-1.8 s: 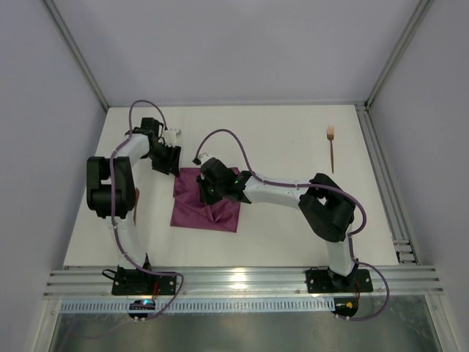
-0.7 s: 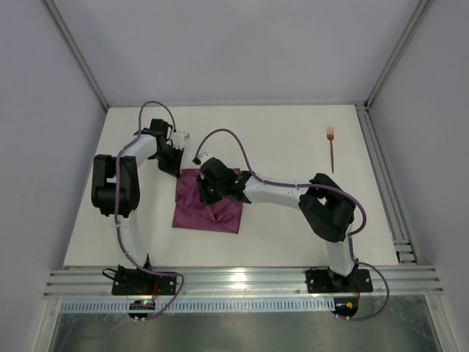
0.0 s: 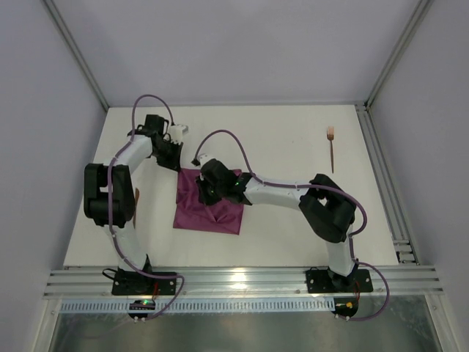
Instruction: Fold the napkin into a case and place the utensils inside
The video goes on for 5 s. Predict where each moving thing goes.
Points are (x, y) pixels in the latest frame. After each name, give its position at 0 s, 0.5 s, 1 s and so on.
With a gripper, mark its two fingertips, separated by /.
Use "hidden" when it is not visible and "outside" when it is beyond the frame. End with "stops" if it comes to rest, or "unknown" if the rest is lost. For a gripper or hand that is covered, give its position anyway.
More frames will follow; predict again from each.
purple cloth napkin: (210, 200) (210, 200) (209, 200) (208, 200) (207, 200) (209, 195) (211, 178) (210, 178) (210, 177) (210, 181) (210, 184)
robot's left gripper: (181, 171)/(181, 171) (183, 165)/(183, 165) (177, 175)/(177, 175) (173, 175)/(180, 178) (171, 174)/(179, 177) (168, 172)/(175, 174) (163, 178)/(170, 181) (168, 179)/(173, 180) (171, 180)/(171, 180) (167, 210)/(170, 211) (170, 197)/(174, 206)
robot's right gripper: (200, 201)/(200, 201) (193, 203)/(193, 203) (193, 208)/(193, 208) (185, 223)/(195, 212) (236, 219)/(251, 217) (242, 218)/(242, 218) (238, 150)/(249, 149) (243, 177)/(255, 176) (235, 197)/(245, 197) (239, 201)/(249, 201) (239, 203)/(248, 203)

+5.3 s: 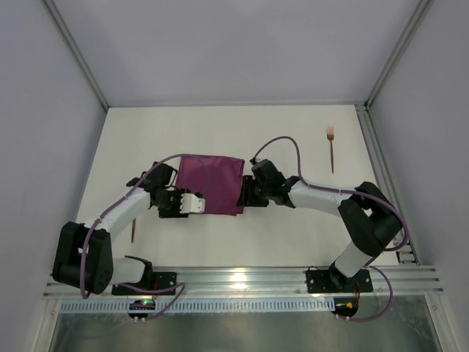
robot's left gripper: (177, 204)/(176, 215) (179, 207)/(177, 213) (178, 209)/(178, 210) (179, 210)/(178, 211) (178, 211)/(178, 211) (178, 207)/(178, 207) (175, 197)/(175, 197) (172, 204)/(172, 204) (171, 204)/(171, 204) (171, 201)/(169, 210) (172, 191)/(172, 197)
robot's right gripper: (238, 204)/(247, 205) (238, 206)/(247, 206) (237, 204)/(246, 205) (237, 206)/(245, 207) (239, 207)/(239, 207) (239, 206)/(239, 206) (235, 200)/(235, 200) (232, 203)/(232, 203) (233, 208)/(233, 208) (232, 208)/(235, 208) (237, 189)/(247, 189)

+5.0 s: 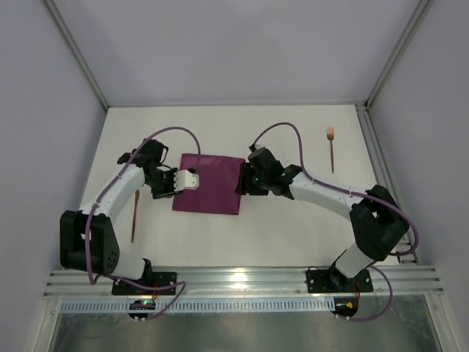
robot's left gripper: (171, 192)/(171, 198) (176, 198)/(178, 202) (175, 193)/(177, 197) (175, 193)/(177, 197) (175, 192)/(177, 196) (176, 192)/(177, 196) (176, 191)/(178, 195) (176, 191)/(178, 196) (176, 192)/(178, 196) (179, 198)/(182, 203) (174, 179)/(179, 185)
robot's right gripper: (237, 192)/(248, 192) (239, 174)/(239, 174) (248, 160)/(248, 160) (249, 160)/(251, 161) (242, 164)/(244, 165) (246, 162)/(247, 163) (251, 160)/(253, 160) (232, 173)/(232, 173) (238, 206)/(238, 206) (238, 197)/(238, 197) (239, 209)/(239, 209)

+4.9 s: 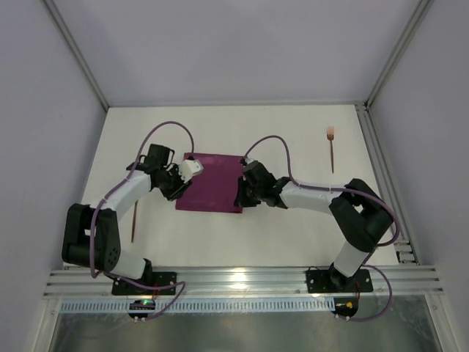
purple cloth napkin: (213, 183) (213, 183) (213, 183) (212, 183) (212, 184) (213, 188) (211, 200) (209, 205) stops
robot's left gripper: (178, 191)/(181, 197) (178, 148)/(186, 153) (184, 153)/(190, 156) (184, 160)/(186, 161) (185, 161)/(185, 161) (179, 174)/(179, 174) (172, 198)/(172, 198) (163, 203)/(170, 207) (164, 196)/(171, 199) (162, 195)/(169, 198) (162, 177)/(170, 181)
robot's right gripper: (235, 204)/(235, 204) (238, 205)/(238, 205) (242, 201)/(243, 201) (241, 204)/(248, 205) (239, 205)/(241, 206) (249, 201)/(249, 201) (249, 200)/(249, 200) (247, 202)/(249, 202) (247, 201)/(252, 200) (252, 195)/(257, 194) (257, 194)/(263, 192)

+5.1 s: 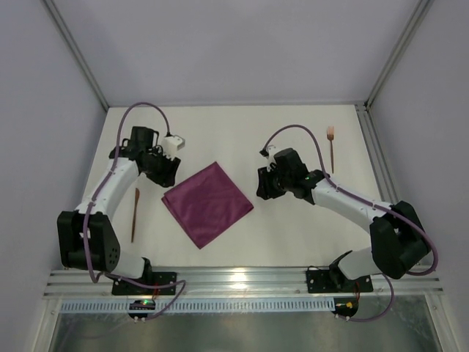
robot's left gripper: (167, 179)/(175, 184) (183, 211)/(188, 218) (176, 210)/(179, 219) (182, 220)/(182, 230) (193, 230)/(190, 239) (200, 242)/(197, 249) (200, 244)/(199, 247) (198, 242)/(197, 246) stops

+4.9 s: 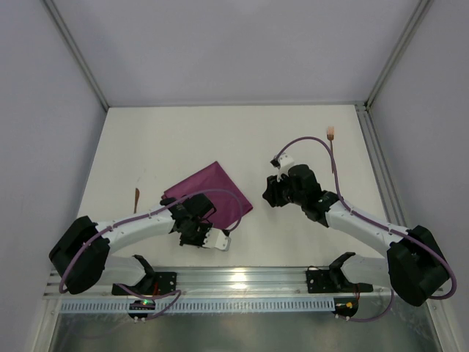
robot's left gripper: (197, 243)/(197, 244) (198, 242)/(198, 242) (200, 232)/(200, 232) (201, 193)/(201, 193) (209, 172)/(209, 172) (214, 162)/(214, 162) (215, 162)/(215, 162) (215, 162)/(215, 163) (214, 161)/(213, 168) (203, 163)/(203, 165) (183, 184)/(184, 185)
robot's right gripper: (263, 196)/(270, 192) (263, 196)/(270, 192) (263, 196)/(270, 193) (251, 195)/(257, 193) (238, 196)/(240, 196) (237, 198)/(238, 198) (240, 193)/(242, 193) (242, 190)/(243, 190) (242, 196)/(242, 196) (241, 194)/(242, 194) (235, 188)/(235, 188)

